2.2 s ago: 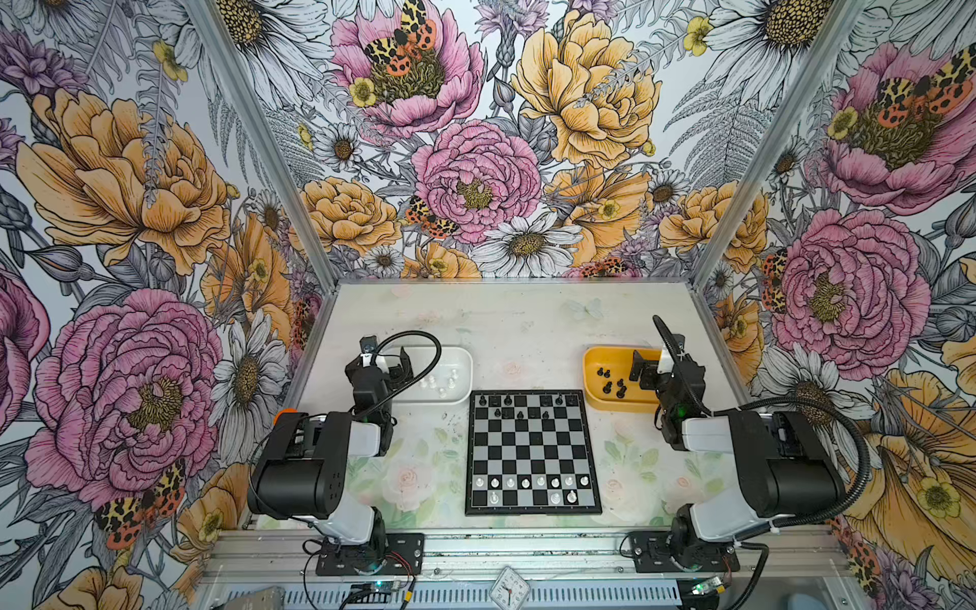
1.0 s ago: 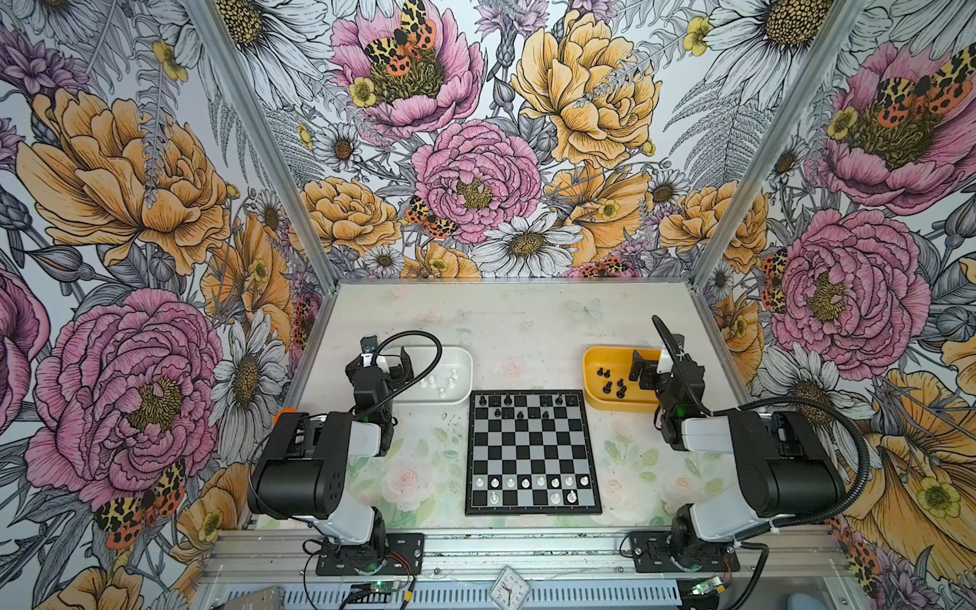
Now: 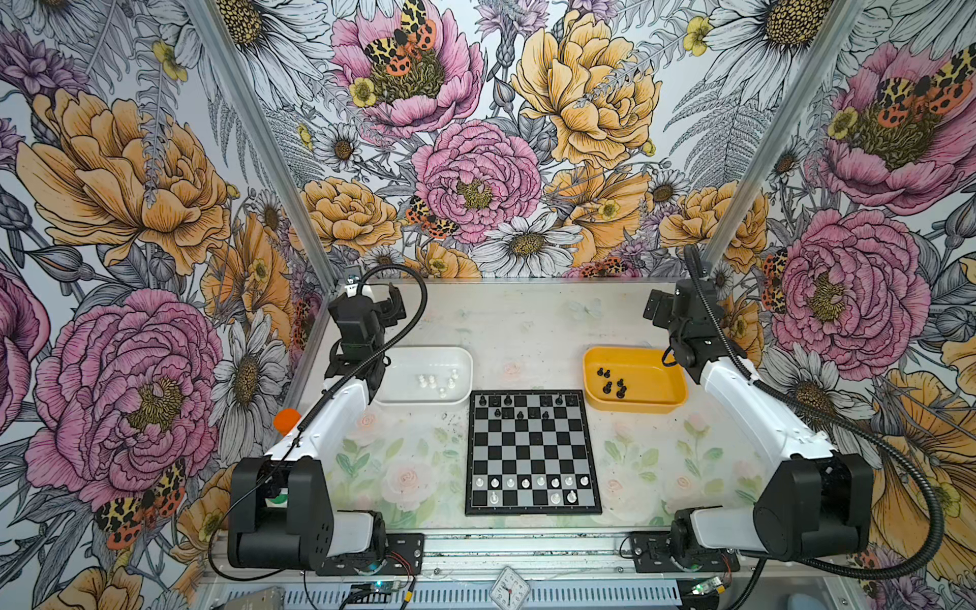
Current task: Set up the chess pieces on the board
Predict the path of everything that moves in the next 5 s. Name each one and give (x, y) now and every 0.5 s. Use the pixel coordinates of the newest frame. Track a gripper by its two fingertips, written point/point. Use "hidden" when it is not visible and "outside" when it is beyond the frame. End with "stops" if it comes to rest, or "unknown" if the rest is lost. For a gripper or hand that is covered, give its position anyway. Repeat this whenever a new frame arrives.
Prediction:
tall black chess piece: (621, 392) (621, 392) (621, 392) (621, 392) (621, 392) (621, 392) (621, 392) (621, 392) (621, 392) (622, 384) (601, 377)
left gripper: (372, 291)/(393, 285) (444, 286)/(464, 282) (470, 293)/(488, 290) (474, 296)/(491, 293) (476, 298)/(493, 295) (476, 299)/(493, 296) (476, 299)/(493, 296) (476, 299)/(493, 296) (476, 299)/(493, 296) (476, 299)/(493, 296) (468, 309)/(483, 308)
right gripper: (645, 317)/(651, 299) (640, 356)/(646, 338) (631, 374)/(637, 358) (622, 388)/(628, 376) (619, 394)/(624, 385) (618, 391)/(625, 386) (617, 390)/(625, 387) (616, 390)/(625, 387) (617, 389)/(624, 387) (619, 381)/(625, 380) (598, 374)/(604, 372)

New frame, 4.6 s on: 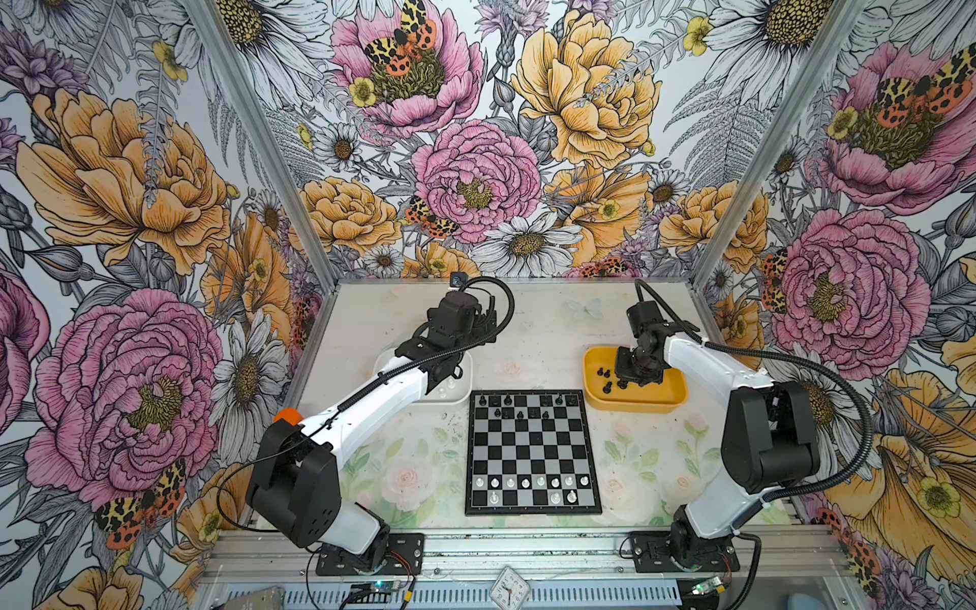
tall black chess piece: (622, 383) (596, 376) (569, 368) (548, 370) (536, 383) (534, 393) stops
left gripper: (476, 299)/(493, 296) (466, 312)/(481, 311) (455, 325)/(470, 327) (446, 344)/(462, 347) (441, 363)/(460, 365) (443, 363)/(461, 367) (444, 363)/(462, 368) (444, 363)/(462, 368) (446, 355)/(465, 358) (491, 340)/(509, 346) (537, 333)/(552, 344)
right gripper: (619, 380)/(625, 378) (593, 373)/(599, 371) (566, 365)/(572, 364) (545, 367)/(551, 366) (533, 379)/(539, 378) (531, 390)/(537, 388) (531, 396)/(537, 394) (528, 395)/(538, 394) (526, 378)/(537, 376) (570, 373)/(580, 373) (602, 378)/(612, 378)

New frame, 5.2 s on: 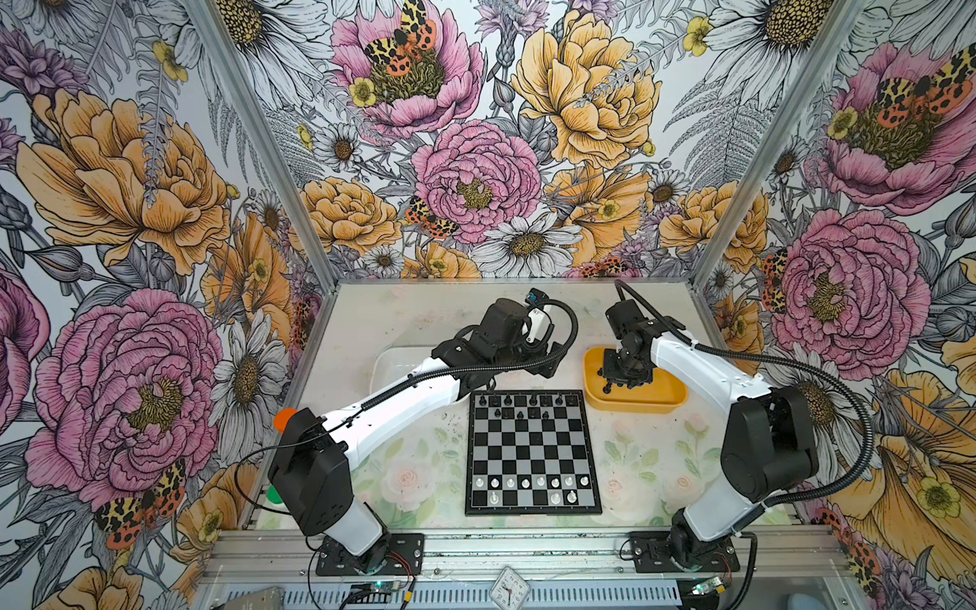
tall black chess piece: (607, 387) (607, 387) (607, 387) (607, 387) (607, 387) (607, 387) (608, 386) (608, 381) (606, 366) (595, 352) (567, 340)
left gripper: (549, 334)/(563, 348) (546, 337)/(560, 346) (547, 337)/(561, 346) (545, 336)/(558, 345) (543, 334)/(555, 343) (543, 334)/(555, 343) (535, 334)/(547, 343) (534, 335)/(546, 344) (521, 331)/(533, 339) (506, 330)/(518, 337) (483, 335)/(497, 340)
right gripper: (602, 383)/(613, 383) (602, 384)/(613, 384) (602, 386)/(613, 384) (602, 385)/(613, 384) (602, 384)/(613, 384) (604, 384)/(612, 383) (605, 383)/(612, 381) (605, 378)/(612, 376) (603, 363)/(609, 361) (592, 349)/(599, 347) (564, 337)/(570, 335)

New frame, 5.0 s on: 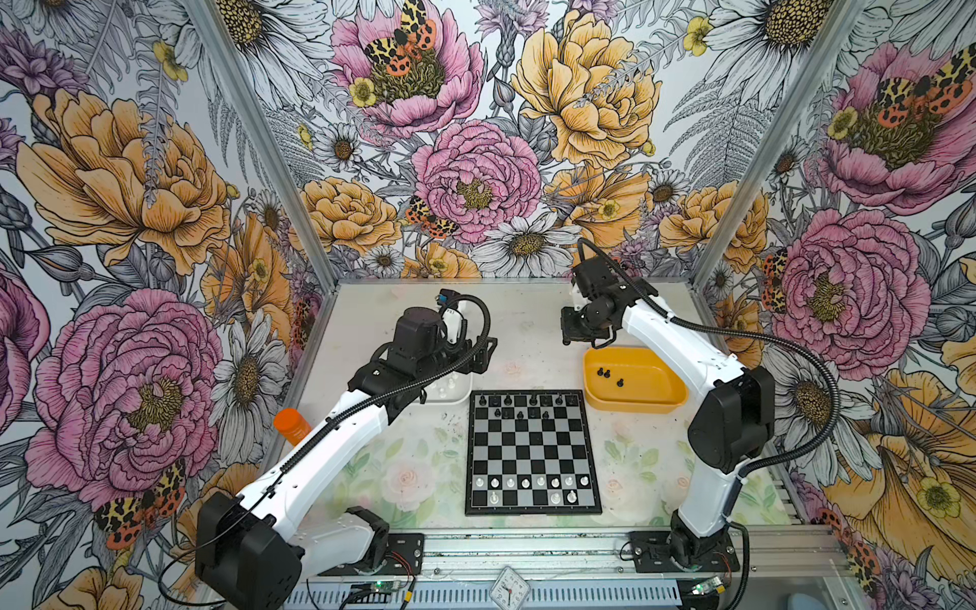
tall black chess piece: (567, 340) (544, 353) (523, 374) (520, 387) (520, 396) stops
left gripper: (483, 335)/(497, 340) (464, 352)/(478, 354) (454, 360)/(468, 360) (453, 363)/(467, 363) (454, 361)/(468, 361) (453, 358)/(467, 358) (453, 357)/(467, 357) (453, 355)/(467, 355) (453, 351)/(467, 352) (501, 332)/(515, 337) (540, 324)/(554, 331)
right gripper: (564, 337)/(570, 335) (541, 350)/(548, 348) (520, 371)/(526, 369) (517, 384)/(523, 383) (517, 393)/(523, 392) (517, 396)/(523, 394) (516, 396)/(524, 395) (515, 387)/(525, 386) (515, 372)/(525, 371) (581, 362)/(590, 361) (614, 367)/(623, 367)

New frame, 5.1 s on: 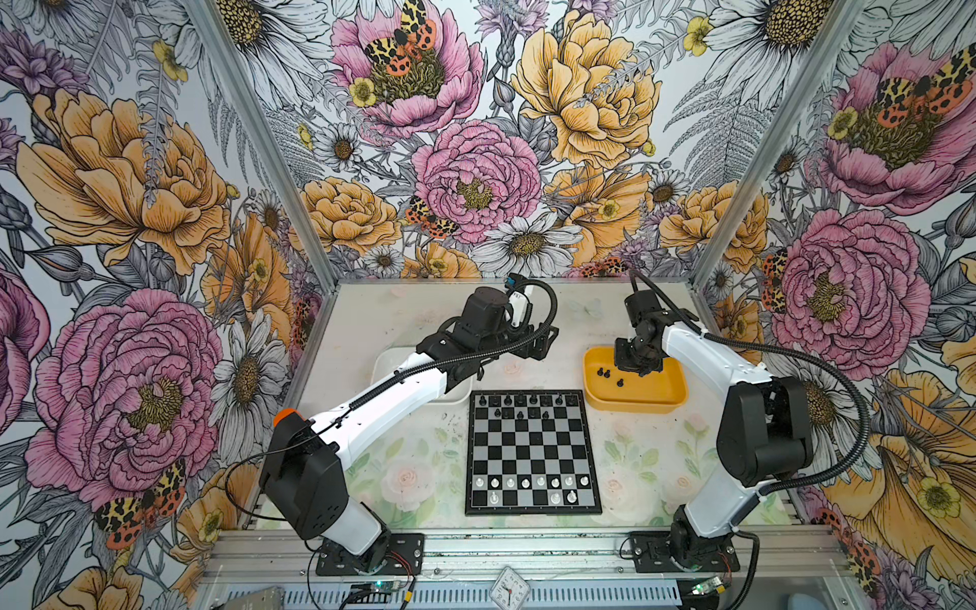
black pawn: (621, 383) (621, 383) (621, 383) (621, 383) (621, 383) (621, 383) (620, 381) (616, 377) (610, 371) (598, 369) (581, 384)
left gripper: (544, 323)/(558, 331) (547, 327)/(561, 334) (542, 334)/(555, 341) (536, 340)/(548, 347) (532, 337)/(544, 344) (529, 335)/(541, 342) (524, 334)/(537, 340) (518, 337)/(530, 343) (508, 344)/(520, 350) (495, 347)/(507, 352) (484, 345)/(496, 350)
right gripper: (616, 369)/(625, 369) (617, 375)/(626, 375) (615, 379)/(625, 379) (615, 381)/(624, 381) (616, 381)/(624, 381) (618, 381)/(624, 380) (617, 380)/(623, 378) (613, 375)/(619, 374) (607, 370)/(613, 368) (595, 367)/(601, 366) (578, 383)/(584, 381)

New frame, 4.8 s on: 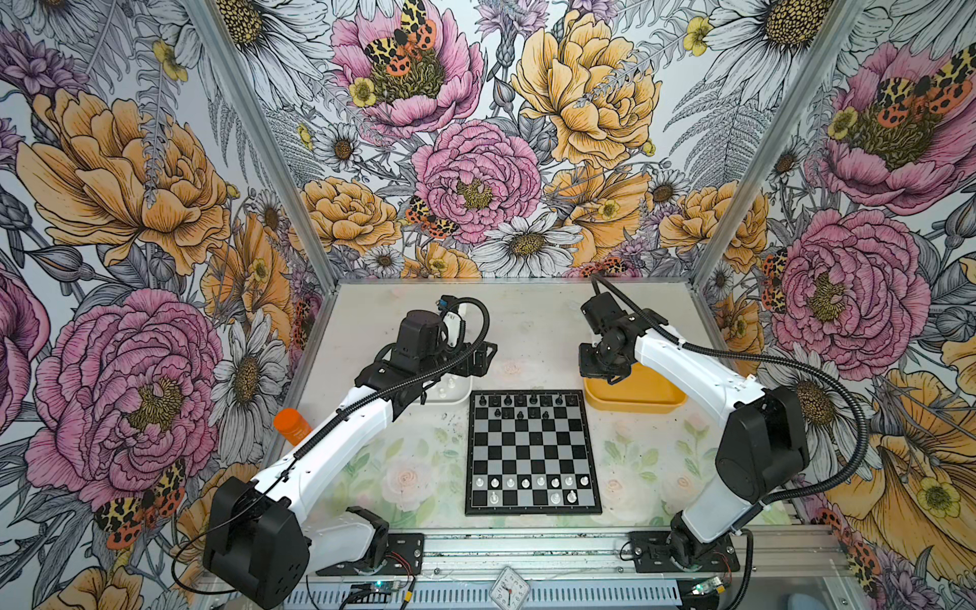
black pawn: (586, 375) (572, 403) (572, 406) stops
left gripper: (485, 343)/(497, 348) (482, 349)/(494, 354) (481, 349)/(493, 354) (480, 349)/(492, 354) (479, 349)/(491, 354) (480, 343)/(493, 348) (528, 308)/(540, 313) (561, 326)/(573, 335) (554, 326)/(565, 335) (546, 326)/(557, 334) (541, 326)/(552, 334)
right gripper: (583, 374)/(589, 372) (569, 401)/(575, 400) (568, 405)/(575, 403) (568, 408)/(576, 407) (567, 412)/(576, 410) (576, 400)/(586, 400) (605, 371)/(615, 371) stops

